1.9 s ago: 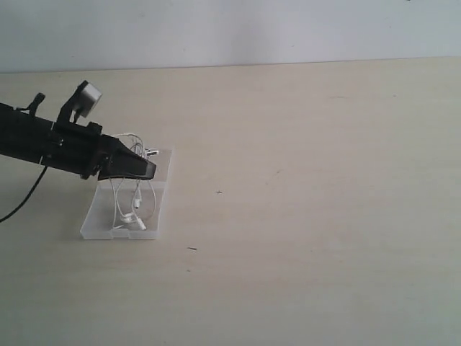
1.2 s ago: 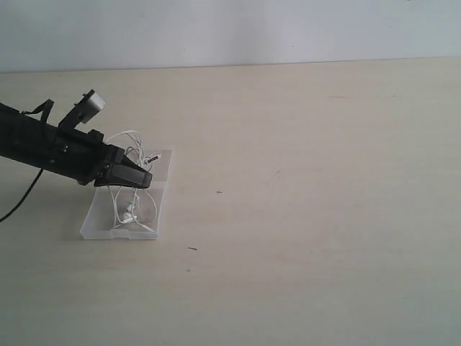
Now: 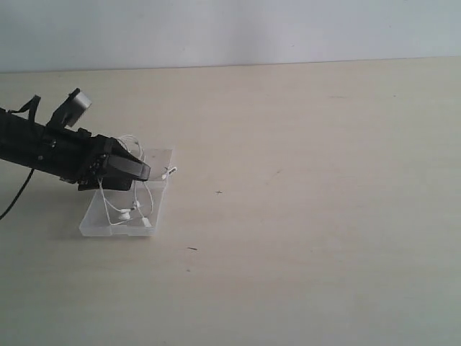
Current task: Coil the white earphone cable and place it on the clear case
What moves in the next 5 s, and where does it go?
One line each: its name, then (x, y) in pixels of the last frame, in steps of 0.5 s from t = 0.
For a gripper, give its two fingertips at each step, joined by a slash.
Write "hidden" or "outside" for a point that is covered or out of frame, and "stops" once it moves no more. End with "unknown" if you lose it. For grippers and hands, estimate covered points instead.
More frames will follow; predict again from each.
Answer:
robot's left gripper: (132, 186)/(150, 176) (123, 188)/(145, 179) (127, 173)/(148, 162) (116, 180)/(140, 170) (117, 183)/(146, 177) (126, 191)/(160, 187) (123, 186)/(162, 185) (115, 194)/(140, 197) (123, 196)/(147, 198) (112, 195)/(136, 199) (103, 196)/(146, 199)
robot's right gripper: outside outside outside outside outside outside outside outside (262, 18)/outside (255, 23)/(289, 5) (252, 25)/(286, 7)

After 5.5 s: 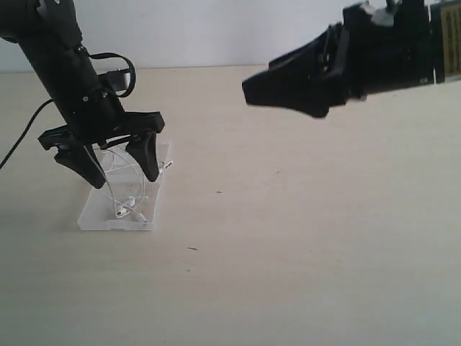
robot's left gripper: (107, 187)/(158, 181) (104, 192)/(155, 186) (104, 191)/(155, 186) (101, 177)/(150, 173) (126, 173)/(173, 160) (117, 176)/(165, 164) (103, 170)/(150, 154) (87, 157)/(131, 139) (90, 138)/(133, 121) (78, 108)/(122, 94) (66, 64)/(112, 51)
robot's right gripper: (239, 91)/(263, 71) (131, 241)/(156, 193) (91, 230)/(119, 188) (81, 219)/(111, 184) (90, 206)/(122, 176) (105, 183)/(113, 177) (108, 174)/(109, 173) (112, 160)/(113, 160) (137, 181)/(138, 180) (138, 176)/(139, 175) (117, 187)/(150, 170)

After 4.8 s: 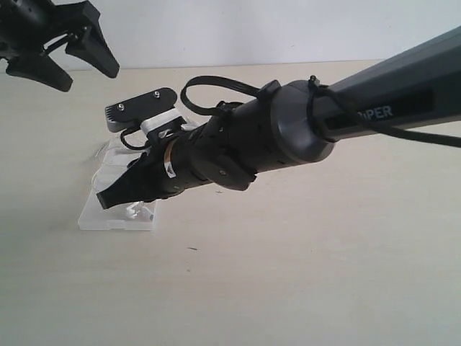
robot's left gripper: (74, 87)/(119, 74) (48, 26)/(97, 15) outside outside outside outside outside outside outside outside outside
robot's right gripper: (131, 184)/(146, 177) (127, 173)/(166, 145) (179, 94)/(181, 92) (257, 87)/(257, 87) (357, 19)/(357, 19) (363, 17)/(364, 16) (363, 18)/(364, 18) stops

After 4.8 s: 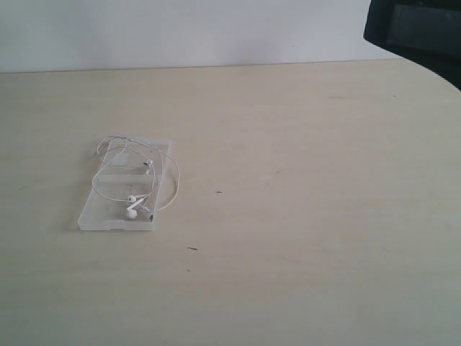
robot's right gripper: (363, 20)/(364, 20) (363, 21)/(364, 21) (363, 21)/(364, 21) (365, 18)/(366, 18) (336, 75)/(337, 74) (432, 98)/(432, 98) outside outside outside outside outside

